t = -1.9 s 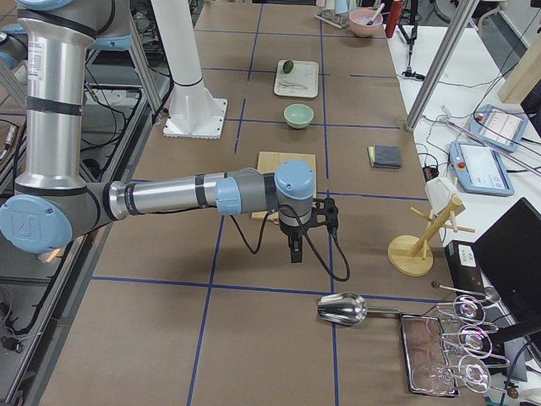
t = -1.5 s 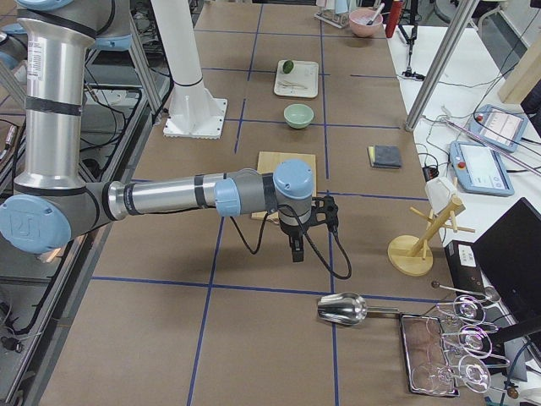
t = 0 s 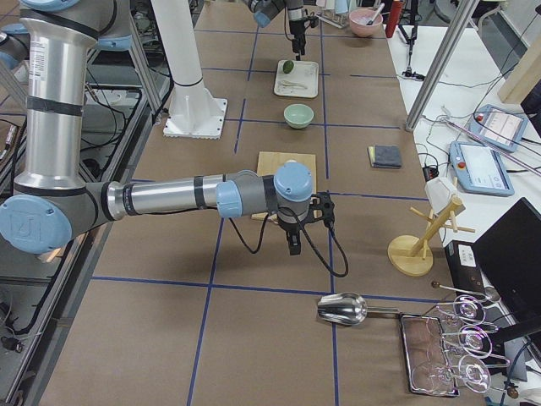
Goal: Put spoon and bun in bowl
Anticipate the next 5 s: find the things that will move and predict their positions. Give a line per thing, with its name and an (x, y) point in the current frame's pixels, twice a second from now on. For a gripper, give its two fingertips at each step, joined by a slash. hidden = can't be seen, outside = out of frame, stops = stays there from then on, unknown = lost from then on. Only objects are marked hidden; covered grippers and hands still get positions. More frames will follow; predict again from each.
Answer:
white spoon: (293, 85) (293, 85) (293, 85) (293, 85) (295, 86) (296, 87) (298, 94) (299, 101) (301, 115) (302, 123) hidden
robot's left gripper: (303, 58)/(298, 63) (303, 75)/(299, 83) (301, 80)/(298, 87) (300, 81)/(297, 88) (298, 84)/(297, 88) (300, 88)/(299, 89) (302, 98)/(300, 99) (305, 106)/(304, 108) (305, 105)/(299, 111) (307, 88)/(300, 95) (311, 62)/(303, 70)
robot's right gripper: (289, 221)/(293, 248) (286, 221)/(289, 249) (284, 220)/(287, 248) (284, 219)/(287, 247) (285, 218)/(288, 246) (286, 214)/(289, 242) (286, 214)/(289, 242) (286, 214)/(289, 242) (287, 211)/(291, 239) (298, 193)/(299, 219) (304, 160)/(301, 180)

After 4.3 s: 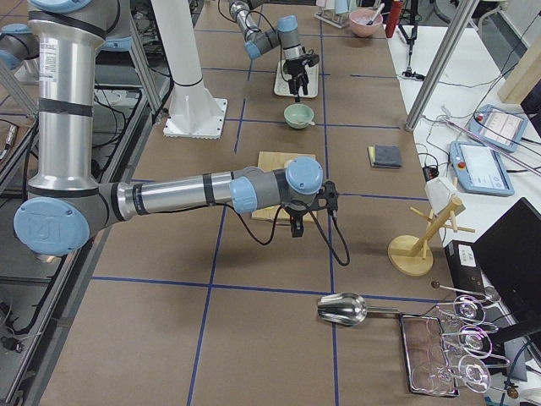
round white bun: (291, 166) (291, 166) (291, 166) (291, 166) (291, 166) (294, 147) (300, 122) (303, 110) (299, 113) stops
robot's left gripper: (305, 96)/(298, 103) (309, 76)/(301, 83) (312, 52)/(304, 60) (313, 48)/(304, 56) (313, 48)/(304, 56) (313, 49)/(304, 56) (313, 49)/(304, 56) (313, 49)/(304, 57) (313, 49)/(304, 57) (312, 48)/(303, 56) (315, 34)/(306, 43)
robot's right gripper: (292, 203)/(295, 230) (304, 177)/(303, 199) (298, 153)/(295, 171) (293, 155)/(289, 172) (291, 161)/(289, 170) (291, 152)/(290, 154) (299, 117)/(298, 119) (304, 107)/(303, 109) (303, 102)/(297, 114) (305, 117)/(297, 133) (307, 174)/(305, 195)

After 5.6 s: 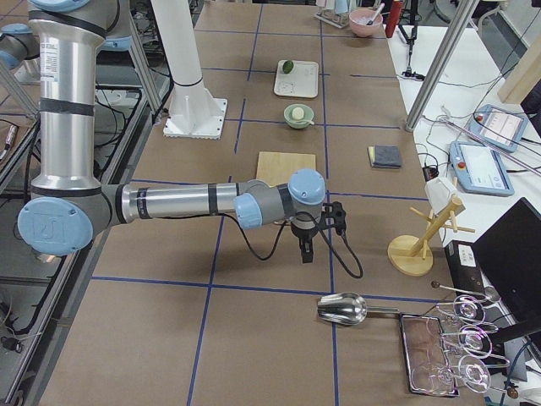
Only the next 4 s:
robot's left gripper: outside/(307, 4) outside/(301, 1) outside stops
robot's right gripper: (302, 232)/(306, 259) (300, 246)/(305, 275) (298, 233)/(303, 262) (297, 229)/(301, 257) stops

